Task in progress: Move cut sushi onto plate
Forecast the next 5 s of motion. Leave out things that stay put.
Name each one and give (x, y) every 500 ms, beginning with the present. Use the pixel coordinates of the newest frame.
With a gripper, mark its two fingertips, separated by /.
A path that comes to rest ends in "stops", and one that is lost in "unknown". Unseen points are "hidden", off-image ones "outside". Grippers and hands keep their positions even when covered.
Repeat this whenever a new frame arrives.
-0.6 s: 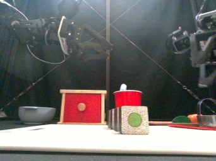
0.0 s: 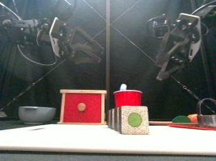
sushi piece with red center: (119, 119) (119, 119) (119, 119) (119, 119) hidden (157, 108) (156, 117) (156, 118) stops
sushi piece with green center: (123, 119) (123, 119) (123, 119) (123, 119) (123, 119) (123, 119) (123, 119) (123, 119) (123, 119) (131, 109) (144, 101)
left gripper: (103, 52)/(100, 61) (93, 57)/(91, 65) (83, 62)/(82, 70) (76, 66)/(75, 73) (75, 68)/(74, 75) (75, 68)/(74, 75) (75, 67)/(75, 75) (76, 66)/(76, 74) (75, 68)/(74, 75) stops
right gripper: (158, 66)/(159, 80) (141, 82)/(141, 91) (125, 99)/(124, 101) (116, 112)/(115, 112) (135, 111)/(133, 110) (154, 108)/(156, 107) (147, 112)/(151, 111) (134, 104)/(134, 104) (123, 112)/(122, 112) (130, 107)/(129, 107) (143, 102)/(143, 102)

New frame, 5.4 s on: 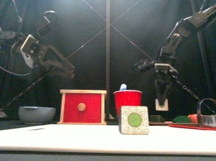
sushi piece with green center: (162, 105) (166, 120) stops
sushi piece with red center: hidden hidden hidden hidden hidden hidden (162, 98) (179, 106) hidden hidden hidden
sushi piece with green center: (134, 120) (134, 120) (134, 120) (135, 120) (137, 120) (138, 121) stops
left gripper: (74, 69)/(73, 76) (74, 69)/(73, 76) (76, 67)/(75, 75) stops
right gripper: (161, 105)/(162, 104) (160, 110)/(166, 111) (147, 98)/(146, 101) (129, 112)/(128, 112) (130, 117)/(129, 116) (144, 113)/(142, 113) (165, 100)/(162, 99) (177, 107)/(184, 107) (170, 103)/(178, 106) (154, 94)/(153, 105) (145, 109)/(141, 114)

